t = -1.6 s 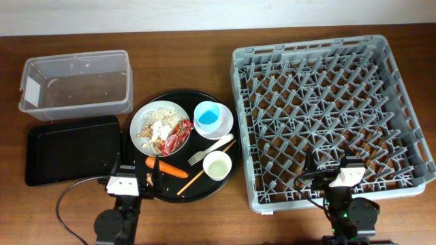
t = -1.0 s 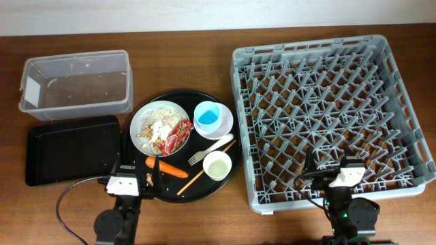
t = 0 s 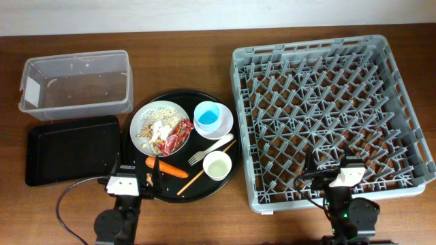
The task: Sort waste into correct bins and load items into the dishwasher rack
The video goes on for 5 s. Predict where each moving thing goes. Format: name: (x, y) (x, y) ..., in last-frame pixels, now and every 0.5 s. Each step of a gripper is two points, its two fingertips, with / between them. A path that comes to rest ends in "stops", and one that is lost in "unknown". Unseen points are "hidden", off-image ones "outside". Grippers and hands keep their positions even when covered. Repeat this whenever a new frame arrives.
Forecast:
crumpled white tissue: (160, 130) hidden hidden hidden hidden hidden hidden (99, 99) stops
red wrapper: (176, 137) (176, 137) (176, 137) (176, 137) (176, 137) (176, 137) (176, 137) (176, 137) (164, 129) (141, 114) (118, 99)
robot's left gripper: (119, 155)/(156, 157) (119, 154)/(156, 158) (136, 129)/(169, 129) (154, 135)/(168, 135) (153, 108)/(153, 108) (90, 87)/(116, 82) (166, 140)/(189, 143) (167, 136)/(188, 142) (176, 139)/(181, 140) (166, 115)/(166, 115) (88, 76)/(95, 74)
robot's right gripper: (308, 148)/(344, 147) (310, 152)/(344, 154) (305, 149)/(340, 155) stops

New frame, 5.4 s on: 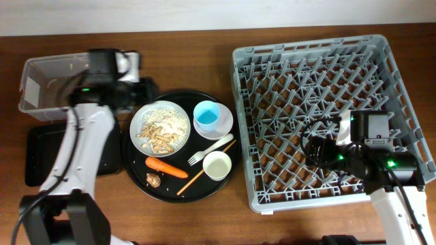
blue cup: (207, 116) (210, 116) (214, 93) (246, 112) (255, 111) (268, 114) (319, 124) (370, 134) (398, 139) (390, 137) (389, 136)
robot's left gripper: (141, 90)/(157, 89) (199, 114)/(200, 114) (198, 89)/(198, 89) (232, 104)/(232, 104) (247, 108)/(247, 108) (244, 107)/(248, 107) (171, 127)/(180, 125) (161, 127)/(171, 125) stops
robot's right gripper: (306, 150)/(340, 156) (306, 151)/(340, 157) (278, 131)/(304, 125) (265, 136)/(264, 114) (264, 133)/(265, 113) (264, 129)/(265, 117) (296, 128)/(312, 131) (387, 147)/(405, 160) (390, 134)/(406, 146) (371, 113)/(395, 137) (375, 120)/(401, 143)

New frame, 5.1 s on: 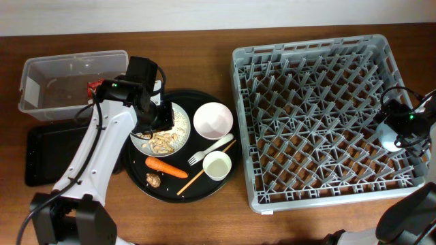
cream cup: (217, 165) (217, 165) (217, 165) (217, 165) (217, 165) (206, 121) (222, 117) (230, 120) (241, 124) (292, 129) (379, 145)
robot's left gripper: (161, 127)/(171, 125) (161, 127)/(171, 125) (159, 128)/(172, 125) (179, 138)/(196, 138) (201, 164)/(209, 165) (185, 119)/(185, 119) (211, 115)/(211, 115) (222, 120)/(222, 120) (221, 120)/(222, 120) (192, 133)/(201, 135) (180, 133)/(190, 134)
robot's right gripper: (376, 119)/(402, 143) (385, 103)/(411, 125) (360, 101)/(385, 121) (286, 129)/(317, 130) (287, 131)/(319, 132) (287, 131)/(319, 131) (258, 129)/(263, 115) (242, 136)/(241, 120) (242, 134)/(241, 122) (295, 127)/(309, 128) (377, 141)/(395, 151)

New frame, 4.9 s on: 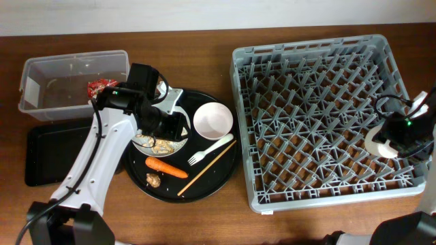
blue cup: hidden hidden (394, 134) (394, 134) (399, 134) (407, 133) stops
cream cup: (381, 142) (371, 154) (364, 155) (363, 154) (369, 153) (377, 152) (377, 152) (377, 152) hidden hidden hidden
pale pink bowl: (213, 121) (213, 121) (213, 121) (213, 121) (213, 121) (213, 121) (213, 121) (213, 129) (299, 101) (386, 73) (367, 78)
grey dishwasher rack: (328, 122) (328, 122) (328, 122) (328, 122) (334, 122) (342, 121) stops
robot's left gripper: (180, 133)/(190, 134) (180, 133)/(190, 134) (179, 133)/(190, 134) (133, 142)/(150, 137) (133, 142)/(151, 137) (133, 142)/(151, 137) (133, 142)/(151, 137) (133, 141)/(151, 136) (133, 140)/(151, 135) (133, 137)/(151, 132) (132, 137)/(151, 131)
robot's right gripper: (376, 140)/(395, 151) (369, 145)/(392, 159) (347, 134)/(375, 151) (212, 141)/(236, 128) (234, 120)/(246, 116) (222, 122)/(238, 119) (220, 123)/(236, 120) (230, 126)/(231, 126) (332, 74)/(332, 74) (390, 80)/(390, 80) (365, 80)/(365, 80)

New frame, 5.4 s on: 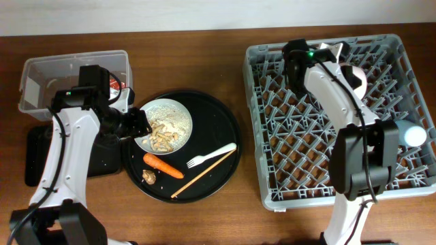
pale pink bowl: (353, 82) (328, 97) hidden hidden hidden hidden hidden hidden hidden hidden hidden
grey plate: (162, 127) (162, 127) (162, 127) (162, 127) (162, 128) (158, 130) (148, 130) (120, 134) (98, 138) (96, 134) (82, 126)
rice and peanut shell scraps: (164, 129) (164, 129) (164, 129) (164, 129) (164, 131) (160, 133) (150, 133) (122, 137) (99, 142) (89, 148) (84, 150)
robot's left gripper: (132, 137)/(151, 131) (132, 136)/(151, 130) (135, 129)/(157, 124) (183, 137)/(202, 140) (189, 143)/(197, 145) (189, 139)/(189, 139) (182, 128)/(182, 128) (158, 131)/(158, 131) (130, 127)/(130, 127) (108, 121)/(108, 121) (79, 111)/(79, 111)
robot's right gripper: (358, 84)/(358, 83) (317, 110)/(330, 108) (244, 111)/(276, 105) (248, 123)/(279, 116) (248, 123)/(280, 117) (250, 126)/(282, 120) (278, 121)/(313, 119) stops

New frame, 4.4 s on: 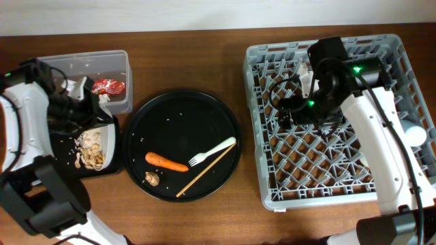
grey plate: (99, 136) (82, 127) (81, 122) (79, 118) (112, 119) (185, 131) (200, 141) (202, 142) (201, 143) (205, 131) hidden
robot's left gripper: (115, 122)/(115, 122) (81, 113)/(81, 113) (79, 109)/(79, 109) (71, 106)/(71, 106) (80, 106)/(80, 106) (211, 133)/(211, 133) (201, 145)/(215, 148) (93, 139)/(120, 128) stops
robot's right gripper: (280, 123)/(315, 121) (280, 123)/(315, 121) (280, 124)/(315, 121) (280, 124)/(316, 122) (281, 124)/(316, 122) (281, 125)/(316, 123) (281, 127)/(316, 125) (216, 141)/(250, 137) (221, 147)/(236, 147) (227, 148)/(228, 148) (328, 72)/(328, 72)

